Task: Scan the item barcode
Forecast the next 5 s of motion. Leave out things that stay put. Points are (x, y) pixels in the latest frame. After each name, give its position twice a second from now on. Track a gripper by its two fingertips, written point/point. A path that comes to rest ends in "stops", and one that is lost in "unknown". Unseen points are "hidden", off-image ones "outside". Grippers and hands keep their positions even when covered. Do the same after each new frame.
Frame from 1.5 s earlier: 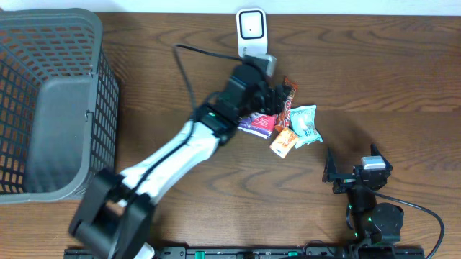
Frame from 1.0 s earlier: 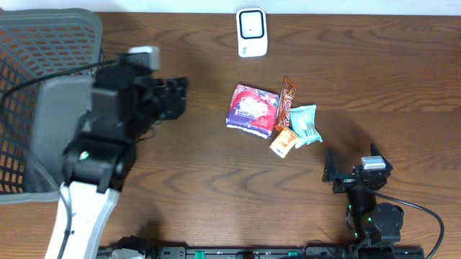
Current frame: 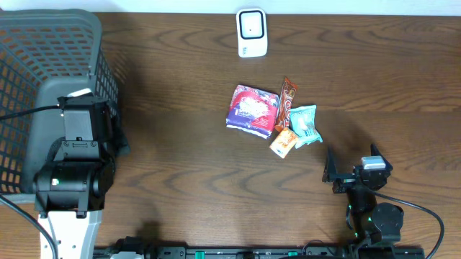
left gripper: (122, 137)/(128, 150) (133, 133)/(136, 145) (143, 129)/(144, 140) (160, 160)/(160, 168) stops
right gripper: (329, 148)/(373, 144) (329, 148)/(373, 144) (329, 148)/(373, 144) (329, 148)/(373, 144) (325, 150)/(366, 144) (312, 157)/(340, 147) (307, 153)/(332, 143) (315, 134)/(351, 126) (313, 120)/(337, 115) (308, 109)/(311, 106) (285, 103)/(290, 96)

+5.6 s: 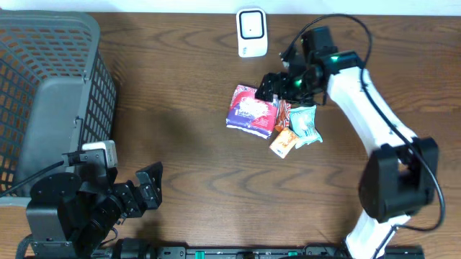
teal wipes packet: (305, 126) (305, 126) (305, 126) (305, 126) (305, 126) (303, 130) (319, 127) (329, 120) (302, 109) (312, 114) (316, 116)
purple and pink pack: (253, 111) (253, 111) (239, 110) stops
right gripper: (256, 96)/(264, 85) (248, 112)/(275, 113) (231, 122)/(260, 122) (286, 115)/(322, 117) (298, 125)/(325, 127) (300, 138)/(312, 137) (313, 133)/(323, 133) (319, 123)/(330, 123) (297, 108)/(310, 109) (307, 113)/(326, 116) (310, 110)/(334, 114)

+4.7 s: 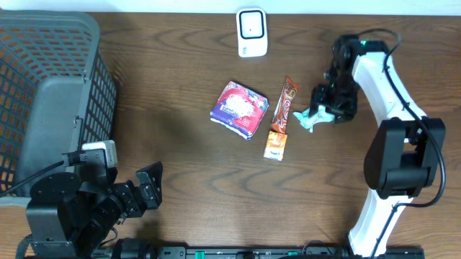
teal wipes packet: (316, 116) (317, 116) (317, 117) (318, 121) (319, 126) (320, 130) (321, 133) (315, 131) (295, 118) (294, 112) (295, 112)
right gripper: (311, 115)/(334, 119) (308, 106)/(334, 110) (305, 102)/(333, 105) (303, 110)/(327, 112) (300, 119)/(321, 120) (300, 125)/(319, 125) (305, 129)/(320, 128) (303, 127)/(315, 126) (292, 113)/(301, 112) (304, 104)/(308, 109) (307, 110)/(320, 121)

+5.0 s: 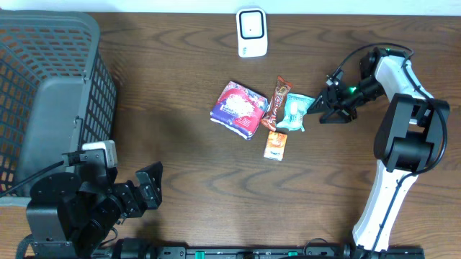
teal wipes packet: (295, 112) (293, 113) (295, 114) (320, 109) (358, 115) (358, 115) (359, 113) (359, 112) (354, 111) (351, 110) (350, 109)
right gripper: (308, 111)/(321, 122) (300, 111)/(313, 120) (297, 114)/(304, 115) (312, 99)/(325, 100) (320, 105)/(345, 108) (320, 104)/(346, 108) (343, 103)/(371, 117) (360, 103)/(378, 119) (353, 108)/(364, 116) (347, 107)/(355, 109) (327, 107)/(337, 107)

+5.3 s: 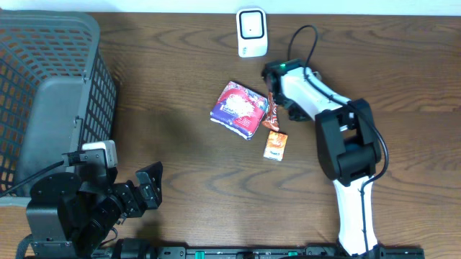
right gripper: (297, 119)/(308, 117) (282, 100)/(303, 100) (304, 106)/(314, 104) (300, 120)/(310, 117) (302, 109)/(311, 112) (305, 103)/(313, 109) (305, 105)/(314, 112) (295, 113)/(313, 114) (280, 127)/(297, 125) (277, 133)/(292, 130) (278, 134)/(294, 132)

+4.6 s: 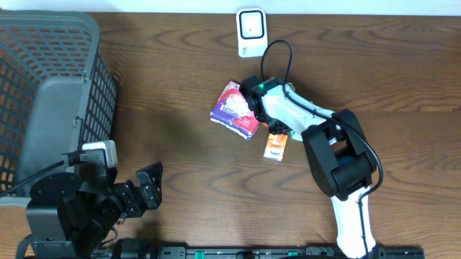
teal wipes packet: (303, 123) (304, 124) (305, 124) (305, 124) (304, 124) (297, 122) (295, 119) (304, 123) (310, 127) (304, 112) (296, 41)
right gripper: (277, 133)/(292, 131) (279, 135)/(294, 132) (276, 127)/(293, 125) (277, 134)/(293, 131) (280, 133)/(295, 129) (288, 118)/(298, 117) (294, 116)/(301, 118) (304, 118)/(316, 124) (310, 121)/(325, 128) (306, 114)/(314, 115) (300, 45)/(305, 47)

